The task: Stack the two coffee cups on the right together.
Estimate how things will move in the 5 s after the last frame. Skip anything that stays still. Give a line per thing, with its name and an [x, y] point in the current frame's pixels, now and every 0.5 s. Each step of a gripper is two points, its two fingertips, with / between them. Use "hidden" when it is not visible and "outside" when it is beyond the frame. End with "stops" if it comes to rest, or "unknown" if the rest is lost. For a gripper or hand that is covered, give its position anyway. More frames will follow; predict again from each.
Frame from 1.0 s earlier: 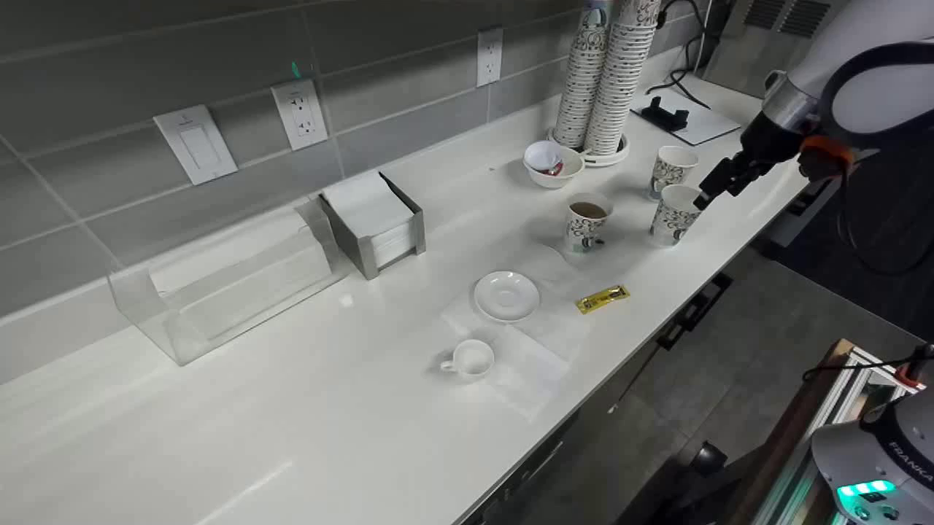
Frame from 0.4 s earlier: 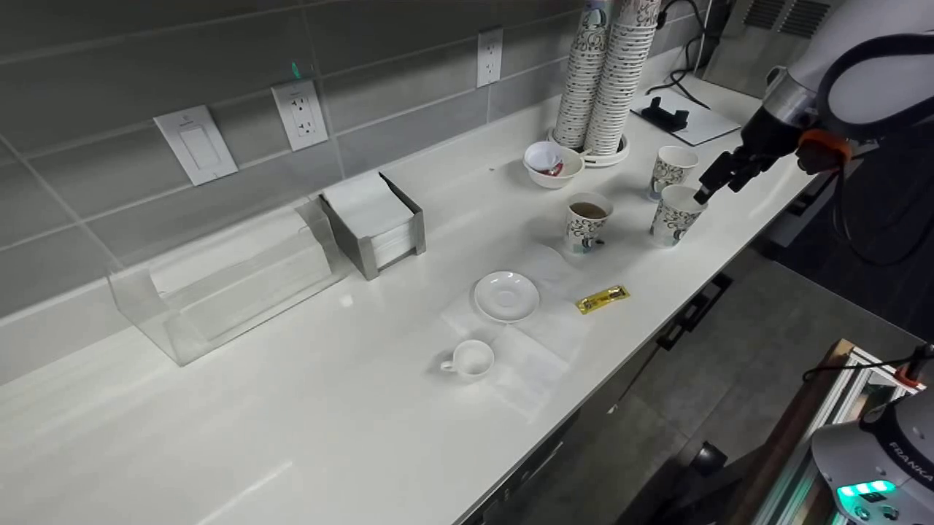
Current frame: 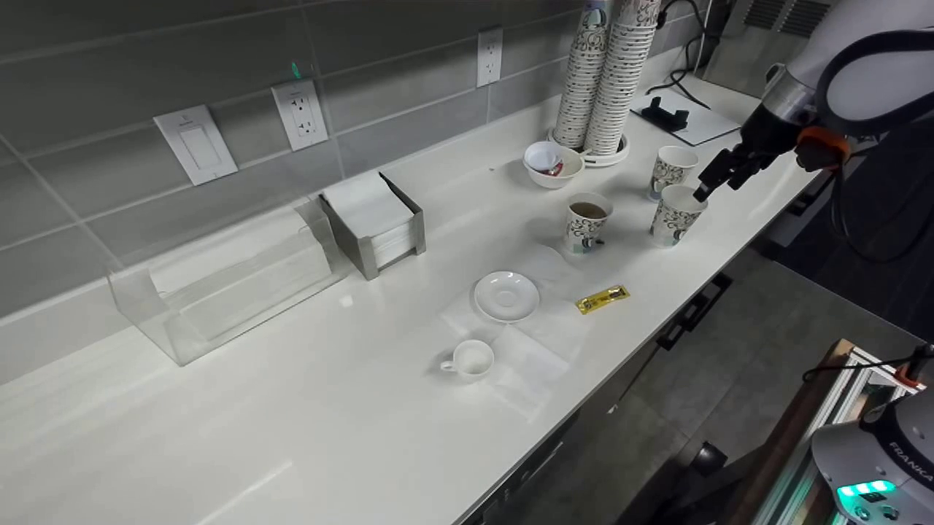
patterned paper cup: [677, 214] [677, 214] [677, 214] [677, 214] [680, 210] [703, 173] [720, 129] [715, 114] [703, 117] stops
gripper: [731, 187]/[699, 198] [733, 189]/[698, 192] [715, 193]/[690, 194] [706, 200]/[693, 200] [705, 198]/[703, 198] [730, 164]/[728, 164] [753, 118]/[752, 117] [751, 116]/[749, 115] [735, 109]/[733, 108] stops

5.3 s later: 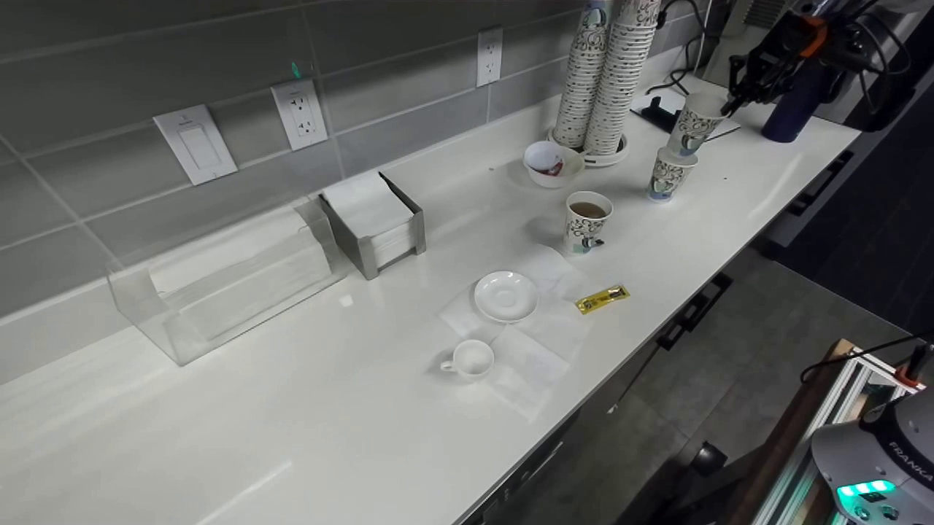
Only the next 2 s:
patterned paper cup: [696, 124] [694, 129] [690, 139] [673, 168] [673, 168]
gripper: [727, 116]/[725, 115] [722, 122]/[721, 121] [724, 124]/[719, 123] [737, 125]/[711, 116] [782, 115]/[741, 107]

